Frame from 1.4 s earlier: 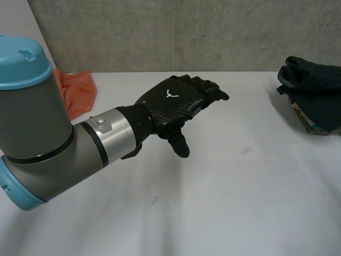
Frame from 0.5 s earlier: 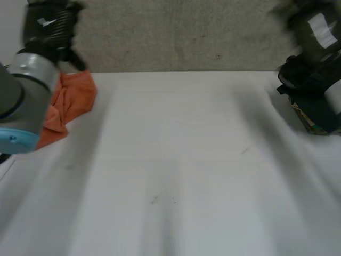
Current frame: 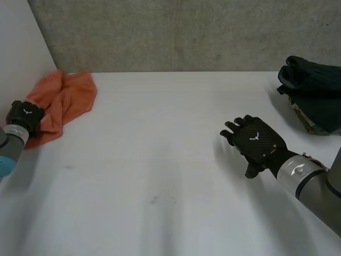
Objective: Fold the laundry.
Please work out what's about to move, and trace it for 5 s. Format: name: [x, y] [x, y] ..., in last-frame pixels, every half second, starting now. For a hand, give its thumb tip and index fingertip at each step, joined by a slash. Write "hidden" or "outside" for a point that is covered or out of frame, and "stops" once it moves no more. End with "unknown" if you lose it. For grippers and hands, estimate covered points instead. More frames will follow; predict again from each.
orange towel: [61, 106] [102, 126] [144, 147] [185, 168] [186, 168] [163, 69] [171, 124] [177, 168] [173, 166] [167, 154] [143, 130]
left robot hand: [38, 134]/[43, 112] [67, 157]/[77, 129] [96, 181]/[110, 146] [125, 204]/[143, 163] [144, 185]/[159, 161] [100, 25]/[108, 10] [131, 110]/[148, 84] [155, 179]/[177, 147] [146, 178]/[165, 152] [126, 146]/[144, 117] [91, 94]/[108, 53]
right robot hand: [249, 176]/[222, 133] [250, 186]/[223, 142] [252, 195]/[223, 152] [253, 205]/[224, 161] [252, 198]/[237, 176] [262, 100]/[253, 83] [244, 154]/[234, 137] [231, 196]/[220, 180] [234, 200]/[219, 179] [242, 208]/[211, 170] [223, 146]/[189, 118]

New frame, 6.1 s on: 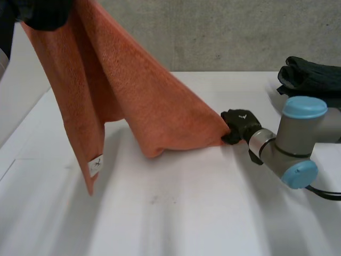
orange towel: [120, 91] [139, 63] [158, 35] [171, 53] [181, 102] [191, 150] [194, 171] [194, 171] [201, 172] [217, 175] [178, 175]
left robot hand: [53, 24]/[67, 5] outside outside outside outside [108, 134]/[113, 122] [113, 144]/[127, 115] [112, 156]/[129, 115] [113, 158]/[130, 114] [104, 152]/[120, 105] [91, 150]/[106, 100]
right robot hand: [224, 139]/[225, 122] outside outside outside outside [278, 137]/[268, 118] [285, 156]/[267, 122] [302, 198]/[282, 157] [303, 203]/[293, 173] outside [145, 199]/[124, 180]

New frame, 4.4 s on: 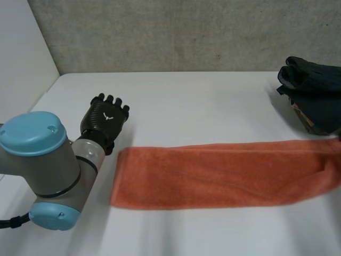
orange towel: [226, 175] [178, 174] [177, 176] [177, 175] [177, 174] [170, 177] [169, 180] [170, 181] [171, 181] [169, 179] [168, 177]
left robot hand: [109, 153]/[126, 107] [83, 148]/[96, 98] [124, 155]/[143, 105] [170, 196]/[194, 149] [129, 162]/[141, 119] [118, 161]/[131, 111] [125, 164]/[137, 109] [146, 196]/[159, 141] [149, 159]/[166, 102] [161, 153]/[193, 97] [168, 151]/[208, 94]
right robot hand: outside [125, 197]/[106, 185] [226, 206]/[199, 161] [239, 207]/[218, 167] [246, 195]/[228, 166] [168, 198]/[153, 176] [180, 182]/[155, 138] [198, 195]/[181, 150] [207, 185]/[187, 135] [195, 202]/[172, 154] [189, 214]/[163, 169]

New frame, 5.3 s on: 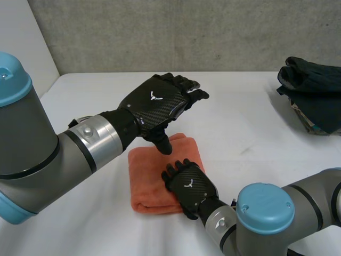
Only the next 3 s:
orange towel: [168, 175] [167, 167] [172, 163] [179, 160] [195, 131] [217, 85] [328, 42]
left robot hand: [167, 153]/[207, 96] [165, 152]/[205, 96] [162, 153]/[200, 97] [157, 154]/[195, 99] [151, 149]/[187, 94] [143, 141]/[178, 83] [145, 143]/[180, 84]
right robot hand: [192, 217]/[164, 175] [185, 192]/[166, 162] [189, 184]/[172, 154] [201, 187]/[181, 150] [215, 150]/[197, 115] [231, 87]/[218, 60] outside

